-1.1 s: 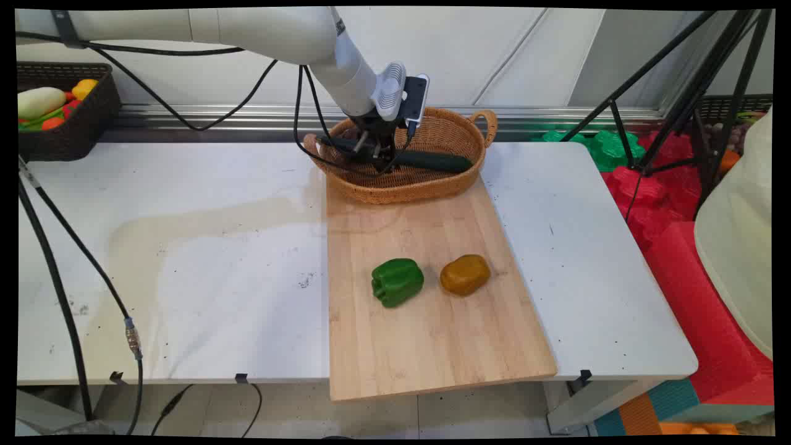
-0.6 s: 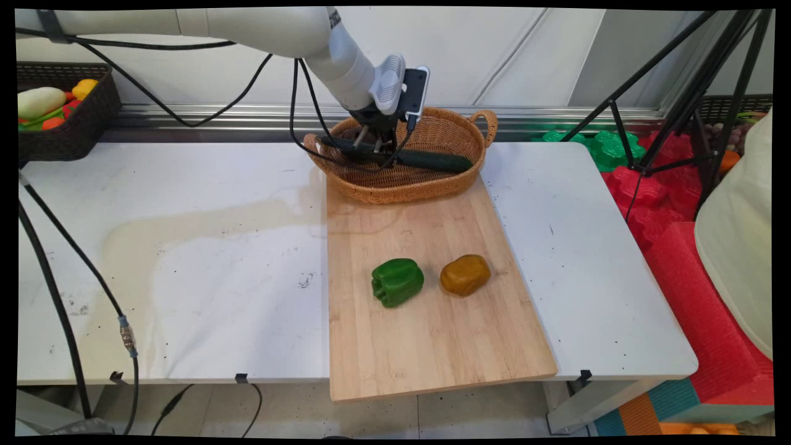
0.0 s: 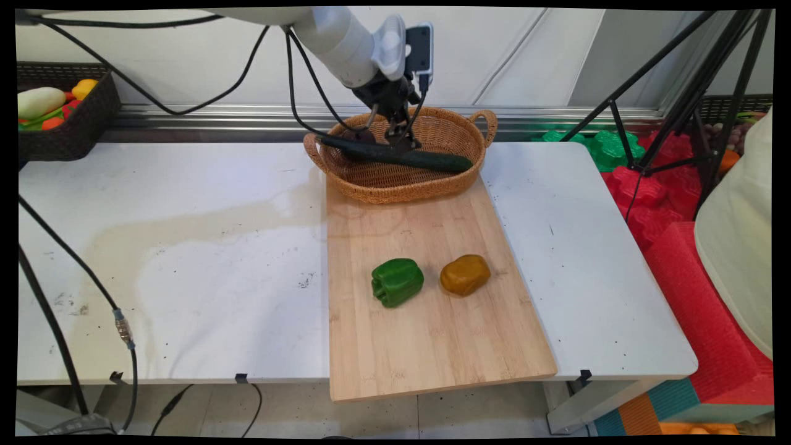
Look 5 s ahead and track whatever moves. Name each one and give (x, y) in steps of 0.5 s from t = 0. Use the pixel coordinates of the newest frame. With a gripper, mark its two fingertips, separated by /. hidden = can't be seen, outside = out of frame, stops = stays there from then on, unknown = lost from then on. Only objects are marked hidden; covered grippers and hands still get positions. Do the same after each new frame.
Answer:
yellow-brown potato: (465, 274) (465, 274) (465, 274) (465, 274) (465, 274) (465, 274) (468, 274) (477, 267) (492, 229) (493, 161) (480, 91)
black robot gripper: (403, 151)/(398, 127) (420, 176)/(413, 152) (438, 200)/(429, 176) (455, 236)/(445, 210) (460, 270)/(450, 240) (465, 295)/(453, 263) (467, 298)/(456, 267) (471, 287)/(461, 259) (483, 251)/(474, 225) (484, 184)/(476, 160) (472, 114)/(465, 91)

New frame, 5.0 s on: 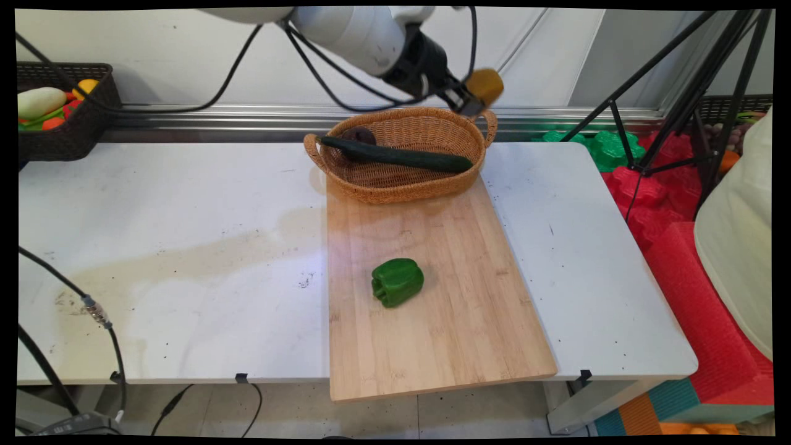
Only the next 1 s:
yellow-brown potato: (480, 91) (456, 68) (436, 91)
black robot gripper: (472, 114)/(465, 91) (450, 90)/(444, 69) (431, 110)/(426, 89)

